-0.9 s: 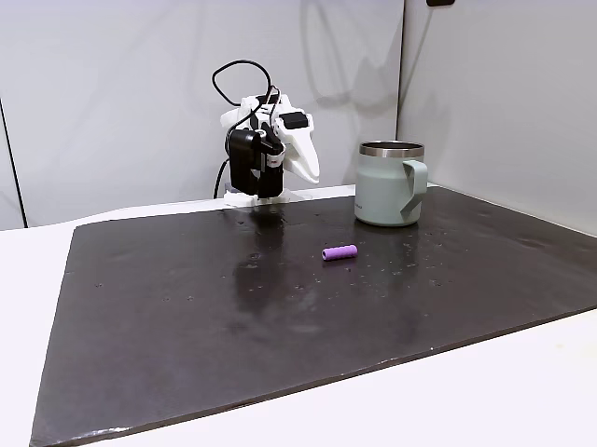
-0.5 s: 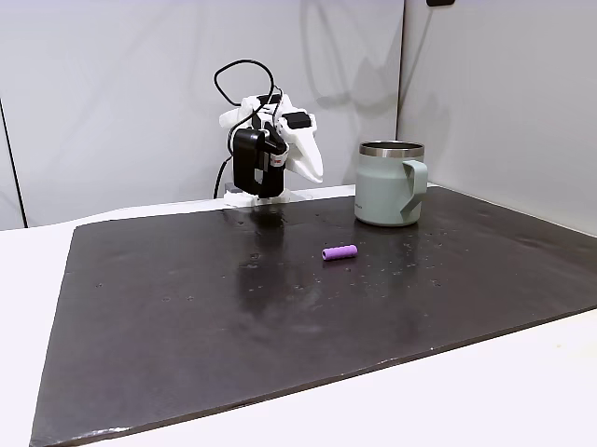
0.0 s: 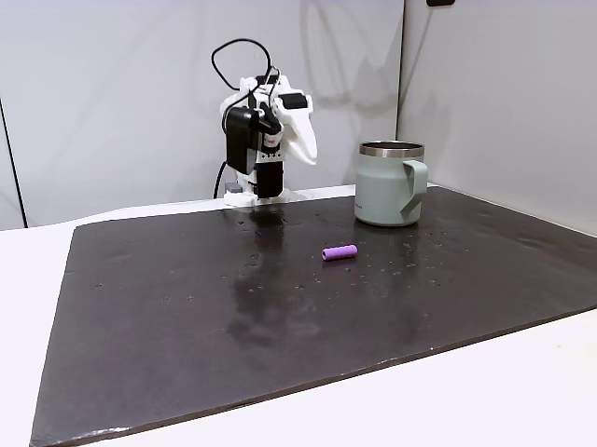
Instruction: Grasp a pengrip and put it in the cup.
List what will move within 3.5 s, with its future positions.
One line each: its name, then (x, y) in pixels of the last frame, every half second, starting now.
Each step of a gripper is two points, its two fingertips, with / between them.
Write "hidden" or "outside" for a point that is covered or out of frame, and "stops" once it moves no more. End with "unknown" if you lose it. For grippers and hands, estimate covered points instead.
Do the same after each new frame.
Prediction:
purple pen grip: (340, 252) (340, 252) (340, 252) (340, 252) (340, 252) (342, 215) (346, 153) (351, 90)
white robot gripper: (314, 157)/(312, 164) (307, 148)/(301, 161) (326, 182)/(314, 188) (335, 239)/(322, 234) (338, 254)/(330, 247) (343, 218)/(337, 212) (348, 154)/(341, 150) (353, 90)/(346, 88)

